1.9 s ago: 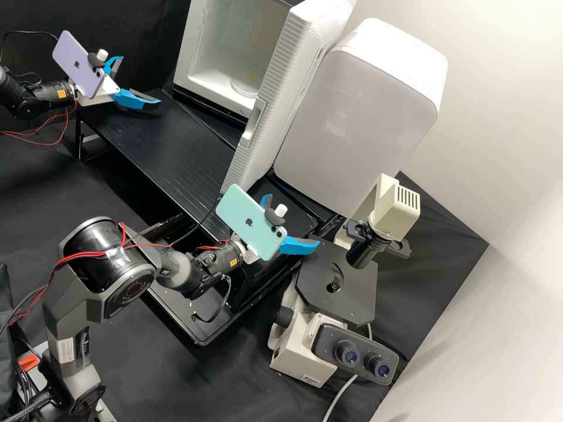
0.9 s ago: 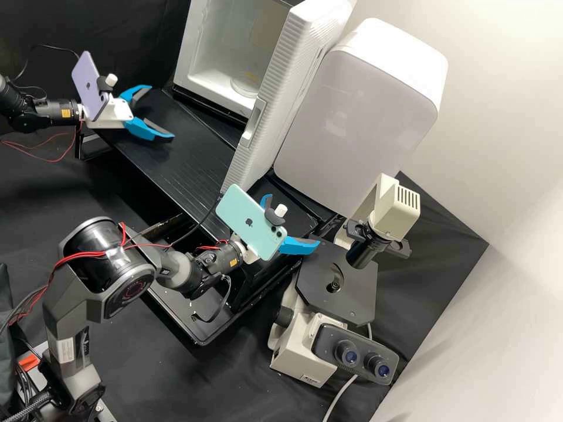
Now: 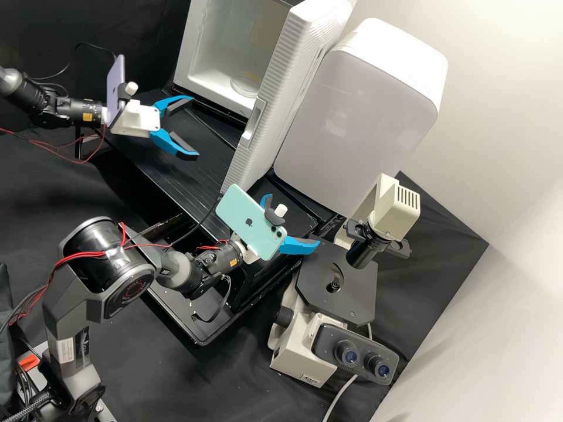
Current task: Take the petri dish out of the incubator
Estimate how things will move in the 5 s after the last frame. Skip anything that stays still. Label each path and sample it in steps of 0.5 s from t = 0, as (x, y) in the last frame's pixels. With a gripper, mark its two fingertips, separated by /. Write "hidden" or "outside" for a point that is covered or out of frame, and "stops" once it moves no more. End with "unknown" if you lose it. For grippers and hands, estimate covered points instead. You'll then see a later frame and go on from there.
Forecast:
left gripper: (194, 98)/(199, 155) (214, 85)/(230, 135) (226, 70)/(248, 117) (238, 69)/(254, 114) (224, 62)/(255, 101) (223, 59)/(257, 98) (222, 59)/(257, 96) (223, 58)/(259, 96) (227, 59)/(262, 97) (231, 61)/(264, 99) (232, 63)/(265, 100)

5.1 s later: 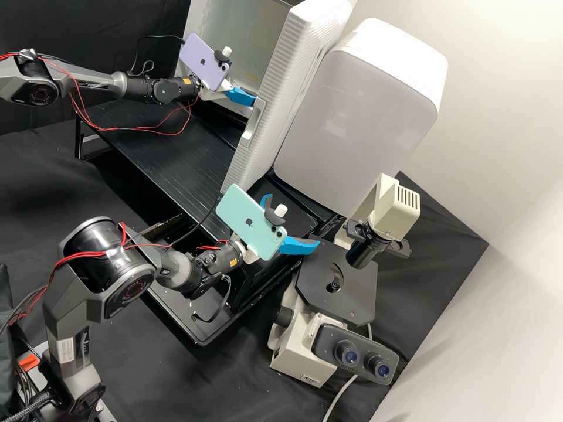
clear petri dish lid: (247, 83) (247, 83) (247, 83) (247, 83) (247, 83) (247, 83) (249, 83) (250, 83) (248, 85) (240, 93) (235, 95)
clear petri dish base: (246, 86) (246, 86) (246, 86) (246, 86) (246, 86) (246, 86) (248, 86) (249, 86) (247, 89) (238, 100) (231, 119)
left gripper: (232, 63)/(266, 100) (232, 63)/(266, 100) (232, 63)/(266, 100) (233, 62)/(266, 99) (233, 62)/(267, 98) (234, 62)/(267, 98) (241, 65)/(266, 97) (245, 66)/(265, 95) (243, 68)/(263, 97) (237, 74)/(257, 104) (231, 74)/(251, 106)

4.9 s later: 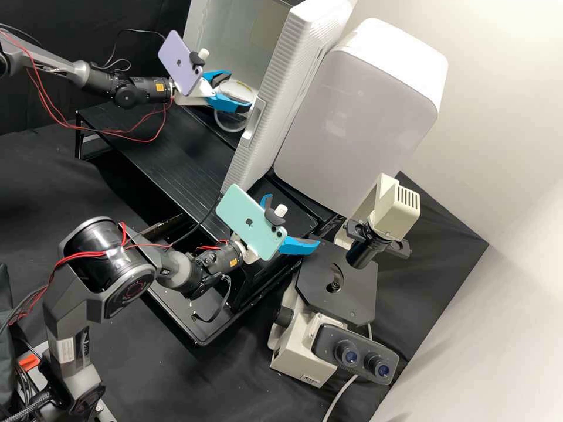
clear petri dish lid: (237, 95) (229, 94) (226, 106) (224, 118) (225, 120) stops
left gripper: (232, 74)/(252, 105) (227, 74)/(245, 107) (225, 86)/(243, 120) (223, 98)/(240, 133) (221, 100)/(238, 135) (223, 100)/(239, 138) (226, 99)/(241, 141) (223, 100)/(239, 143) (218, 99)/(237, 142) stops

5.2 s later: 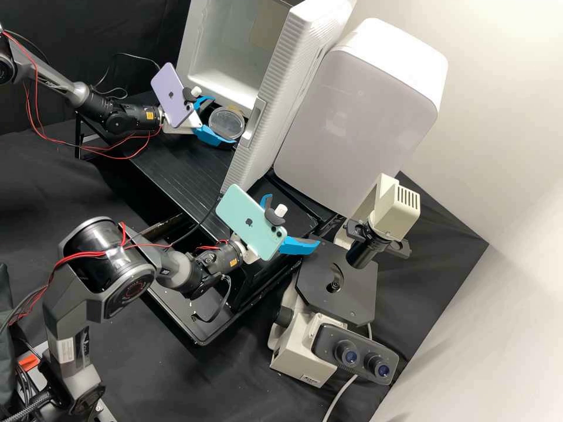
left gripper: (216, 98)/(237, 142) (219, 101)/(239, 139) (224, 104)/(240, 134) (224, 105)/(241, 134) (219, 103)/(235, 132) (214, 102)/(230, 131) (214, 88)/(234, 125) (213, 86)/(235, 130) (211, 96)/(230, 144) (208, 96)/(231, 142) (209, 109)/(234, 149)

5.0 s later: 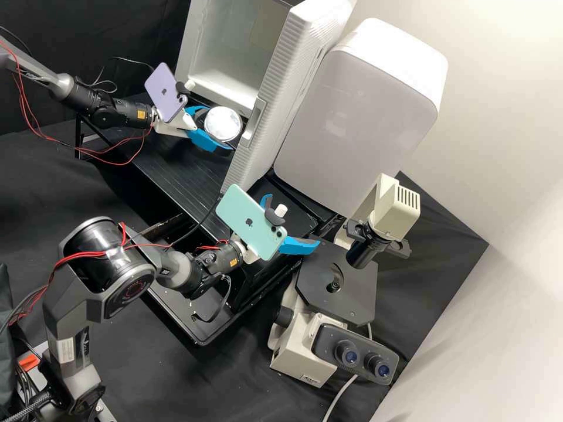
left gripper: (209, 109)/(234, 149) (205, 109)/(228, 148) (205, 102)/(232, 134) (206, 94)/(235, 120) (206, 87)/(239, 106) (206, 102)/(238, 116) (209, 115)/(236, 125) (209, 106)/(237, 114) (219, 109)/(241, 115) (225, 115)/(242, 121) (230, 117)/(242, 121)

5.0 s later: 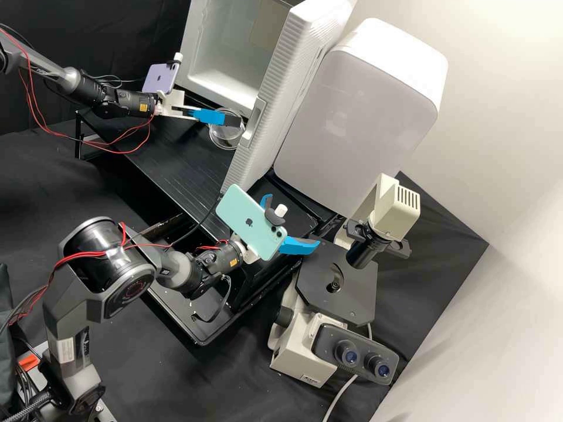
clear petri dish lid: (226, 131) (226, 131) (226, 131) (226, 131) (225, 131) (221, 133) (216, 134) (210, 134) (204, 134) (194, 131) (184, 127)
clear petri dish base: (227, 124) (227, 124) (227, 124) (227, 124) (227, 124) (229, 127) (229, 128) (225, 127) (220, 126) (209, 123) (199, 118)
left gripper: (230, 117)/(242, 121) (234, 119)/(242, 121) (236, 119)/(242, 121) (236, 119)/(242, 122) (235, 120)/(240, 122) (232, 121)/(236, 123) (226, 122)/(229, 124) (218, 119)/(221, 122) (211, 117)/(214, 121) (201, 114)/(203, 118) (190, 110)/(193, 113)

